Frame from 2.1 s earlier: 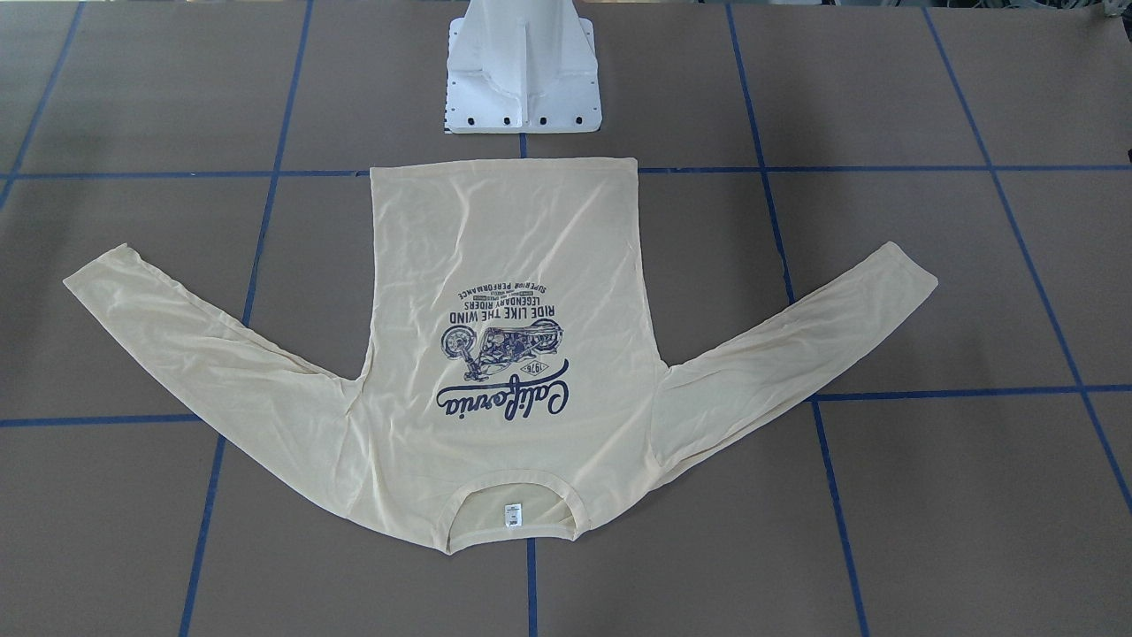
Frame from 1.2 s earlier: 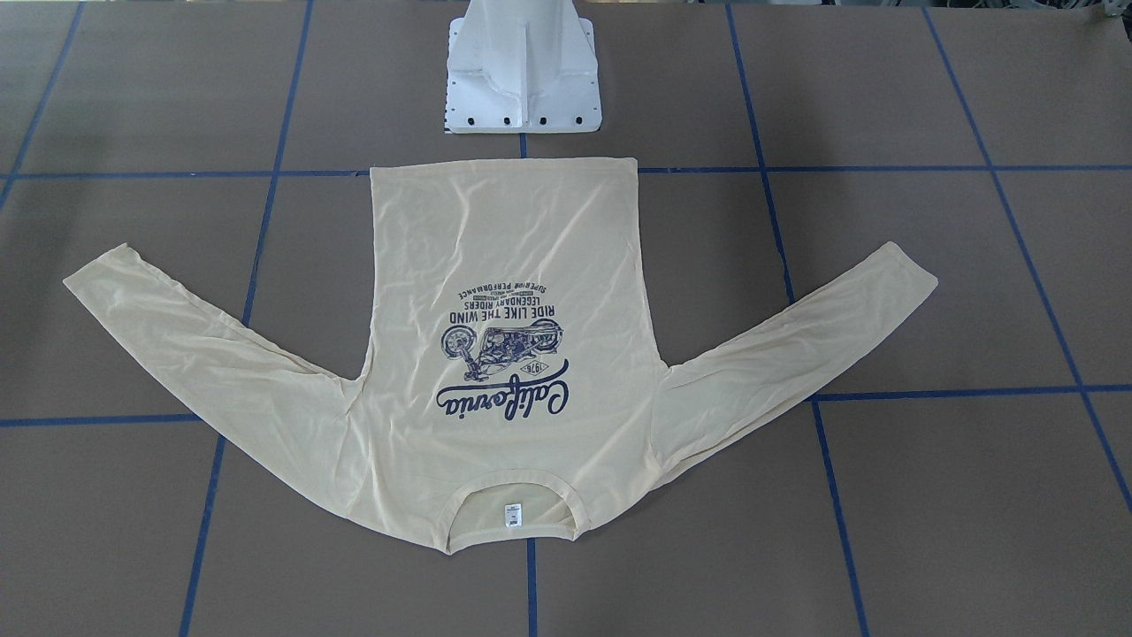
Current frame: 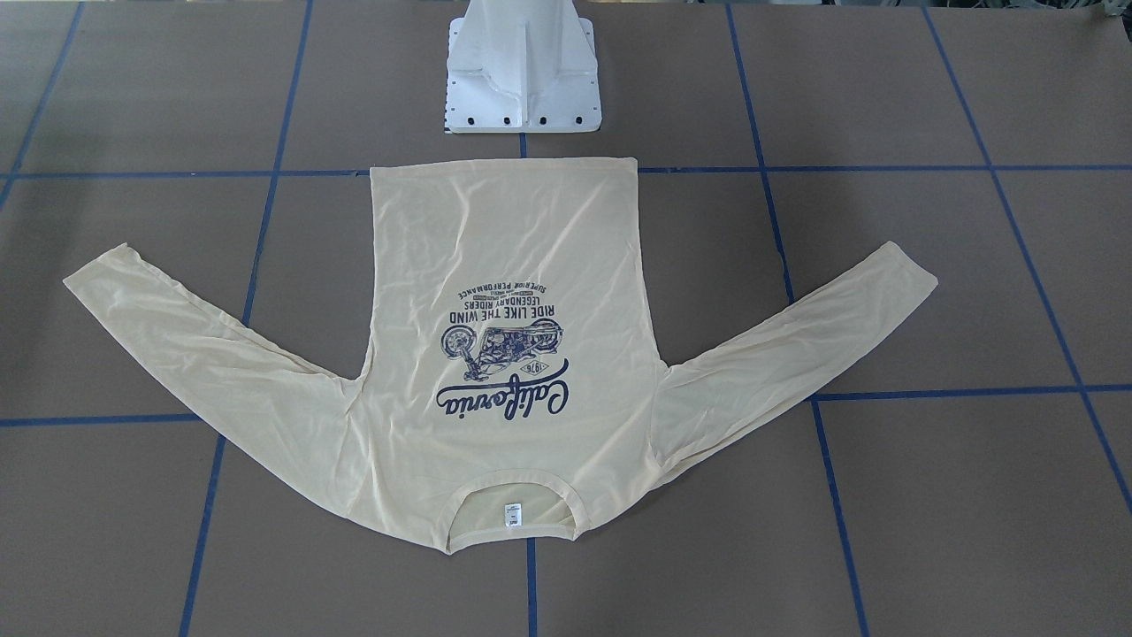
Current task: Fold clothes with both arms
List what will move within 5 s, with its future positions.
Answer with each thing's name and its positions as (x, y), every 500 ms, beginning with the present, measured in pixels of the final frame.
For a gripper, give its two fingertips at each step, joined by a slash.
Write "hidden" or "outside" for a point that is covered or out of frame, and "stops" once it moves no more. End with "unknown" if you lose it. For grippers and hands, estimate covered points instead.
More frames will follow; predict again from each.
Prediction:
robot's right gripper: outside outside (53, 269)/outside (76, 247)/(11, 266) (101, 260)/(42, 273) (94, 268)/(43, 281) (104, 275)/(57, 286) (104, 277)/(62, 287) (91, 282)/(79, 285) (96, 281)/(95, 282) (133, 309)/(131, 309)

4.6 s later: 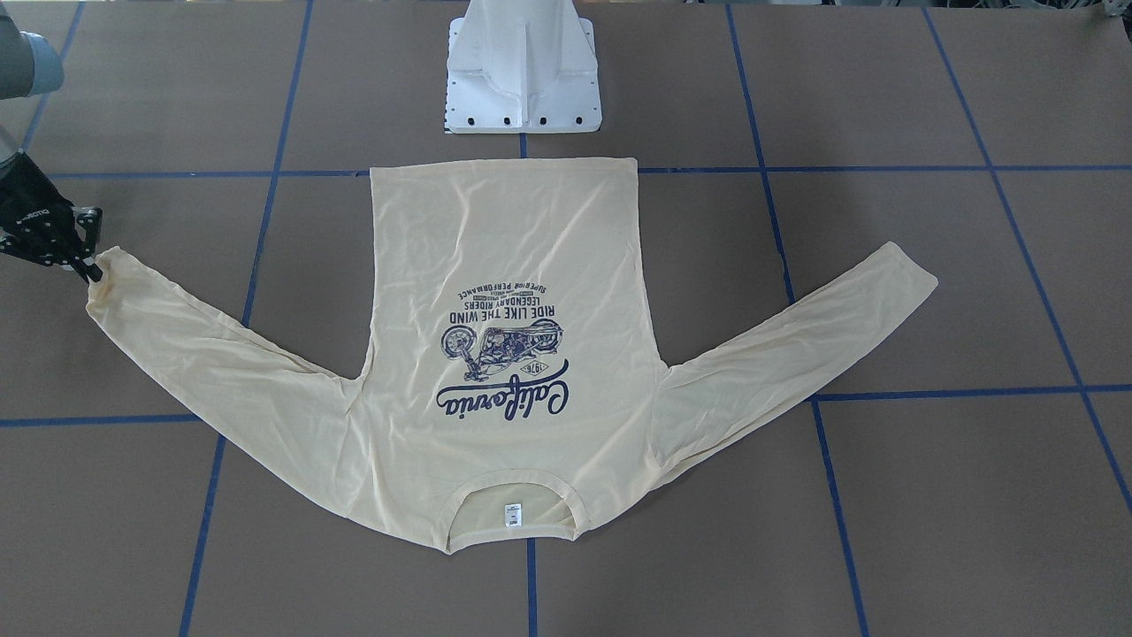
cream long-sleeve printed shirt: (504, 359) (510, 361) (516, 363) (528, 361) (541, 360) stops
robot's left gripper: outside outside outside outside outside outside outside outside outside/(1075, 272) (1049, 290)/(984, 271) (987, 290)/(929, 280)
robot's right gripper: (98, 281)/(97, 282) (143, 315)/(141, 315) (271, 360)/(270, 360) (449, 384)/(447, 384) (611, 394)/(610, 395) (666, 380)/(664, 380) (700, 378)/(667, 382) (714, 370)/(638, 377) (576, 364)/(494, 367) (333, 303)/(247, 315) (153, 245)/(60, 262)

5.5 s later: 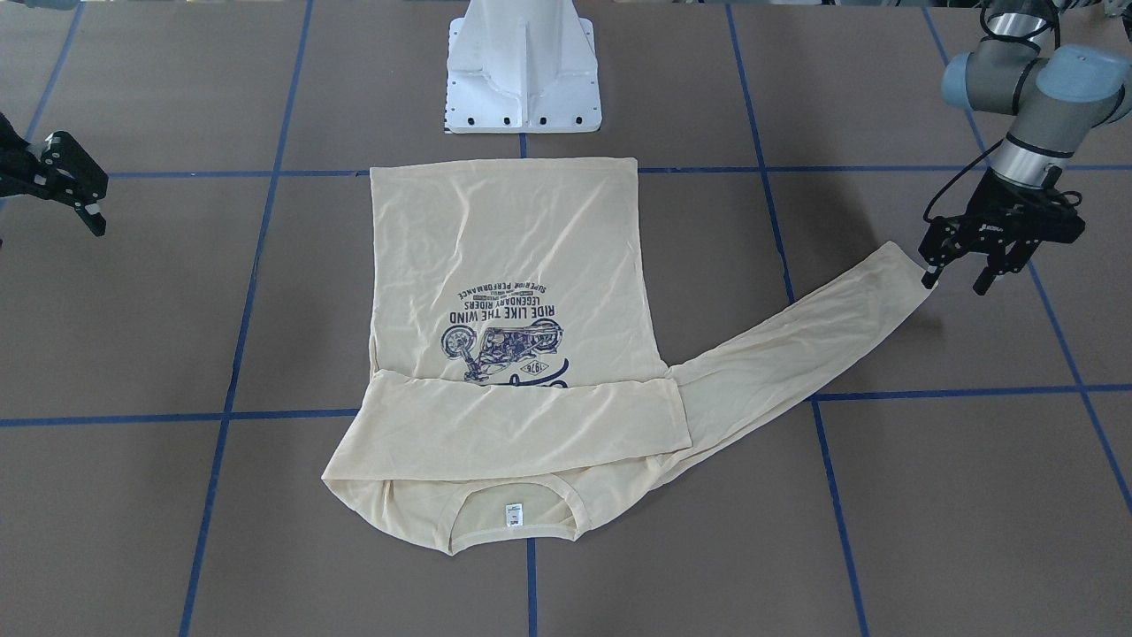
cream long-sleeve printed shirt: (547, 359) (547, 359) (547, 359) (547, 359) (547, 359) (546, 359) (545, 359) (535, 360) (525, 361) (519, 360) (513, 359)
robot's left gripper: (977, 295)/(926, 288) (955, 293)/(911, 286) (946, 292)/(907, 285) (940, 289)/(904, 283) (937, 288)/(908, 284) (922, 286)/(917, 286) (901, 280)/(900, 279) (810, 295)/(809, 295) (667, 343)/(665, 343) (540, 376)/(539, 376) (446, 376)/(444, 376)

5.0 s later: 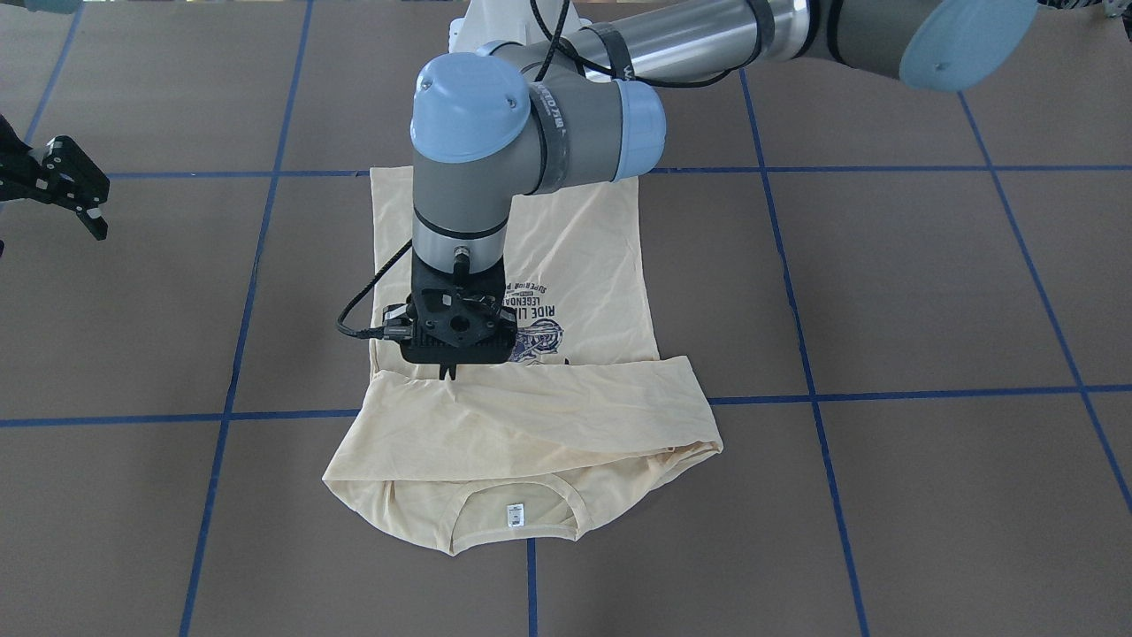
robot's left gripper: (449, 374)/(448, 374) (414, 387)/(412, 387) (399, 379)/(348, 384) (434, 351)/(357, 349) (590, 291)/(524, 277) (671, 241)/(612, 227) (665, 204)/(612, 195) (647, 178)/(603, 174) (639, 170)/(602, 166) (630, 170)/(609, 168) (619, 164)/(618, 164)
robot's right gripper: (101, 235)/(6, 253) (102, 235)/(6, 253) (102, 235)/(7, 253) (161, 231)/(71, 247) (311, 212)/(237, 222) (404, 171)/(340, 178) (412, 158)/(350, 164) stops

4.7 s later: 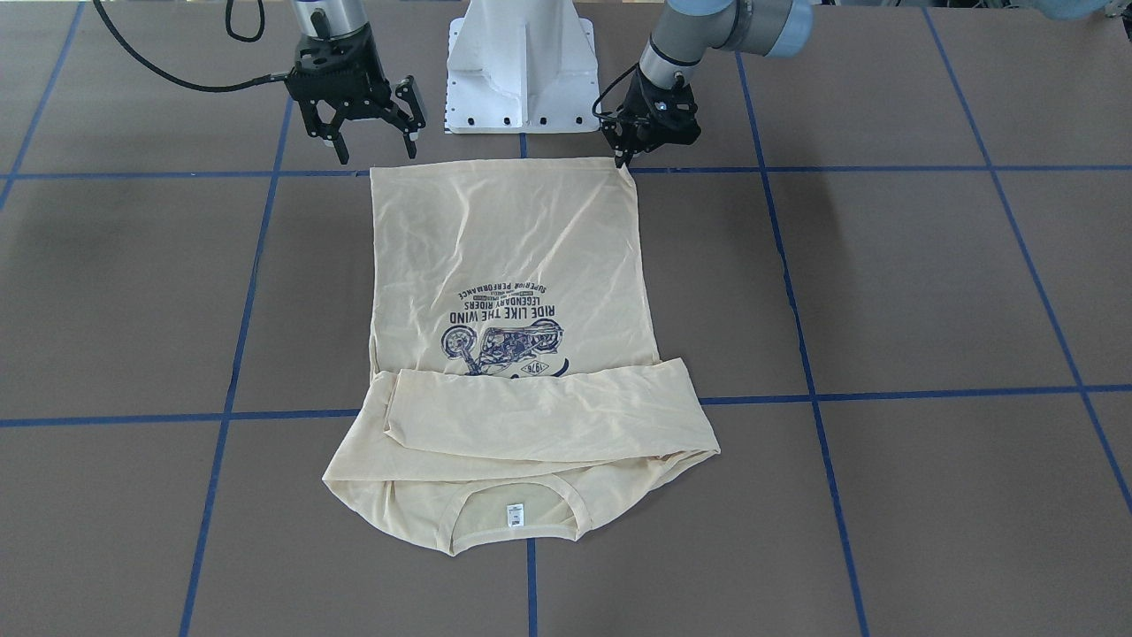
cream long-sleeve printed shirt: (513, 359) (513, 358) (513, 357) (513, 357) (513, 357) (513, 351) (511, 330) (510, 309) (510, 292) stops
robot's left gripper: (621, 169)/(617, 168) (619, 161)/(618, 160) (617, 157)/(616, 157) (616, 156)/(615, 156) (616, 156)/(615, 156) (616, 156)/(615, 156) (616, 156)/(614, 156) (615, 123)/(613, 123) (625, 27)/(624, 26) (632, 69)/(631, 69) (634, 177)/(632, 177)
robot's right gripper: (412, 158)/(350, 163) (402, 164)/(341, 169) (401, 177)/(347, 182) (400, 173)/(359, 176) (395, 175)/(363, 178) (387, 179)/(373, 180) (383, 178)/(381, 178) (388, 131)/(386, 131) (391, 36)/(389, 37) (378, 78)/(375, 78) (391, 188)/(389, 188)

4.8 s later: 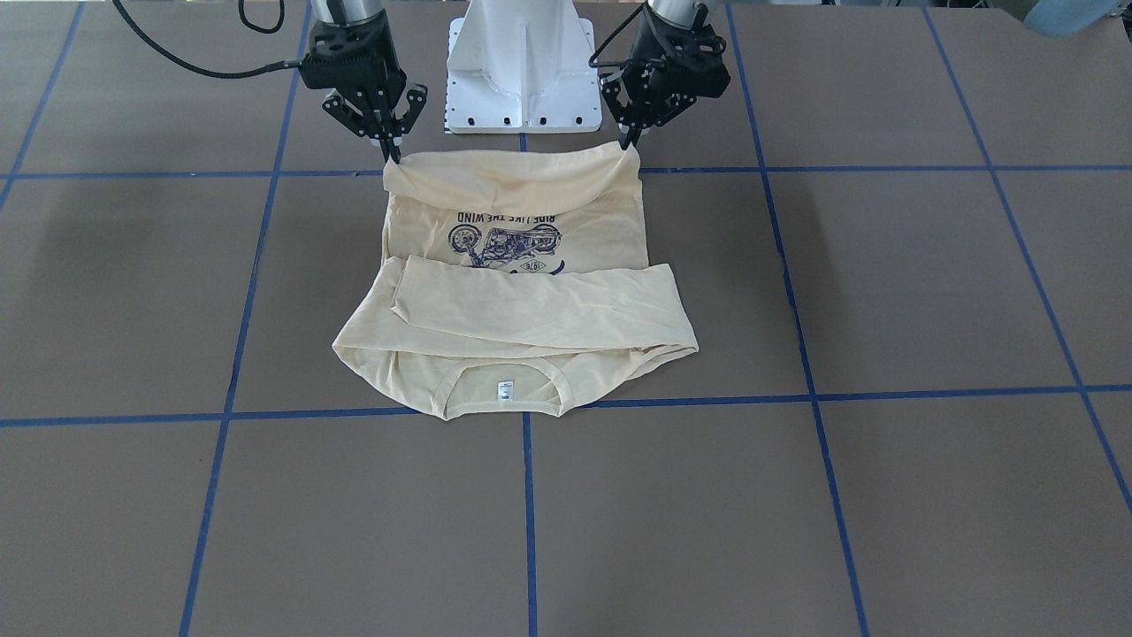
cream long-sleeve printed shirt: (513, 285) (515, 301) (516, 317) stops
robot's left gripper: (626, 149)/(624, 149) (657, 214)/(655, 214) (661, 280)/(659, 281) (672, 337)/(670, 337) (665, 360)/(663, 360) (672, 357)/(641, 358) (693, 314)/(630, 308) (675, 256)/(618, 247) (659, 237)/(607, 229) (645, 238)/(608, 231) (637, 239)/(618, 235)
robot's right gripper: (396, 158)/(394, 158) (380, 221)/(377, 221) (372, 270)/(369, 269) (376, 310)/(374, 310) (376, 340)/(374, 340) (385, 348)/(352, 345) (397, 327)/(326, 327) (383, 311)/(311, 313) stops

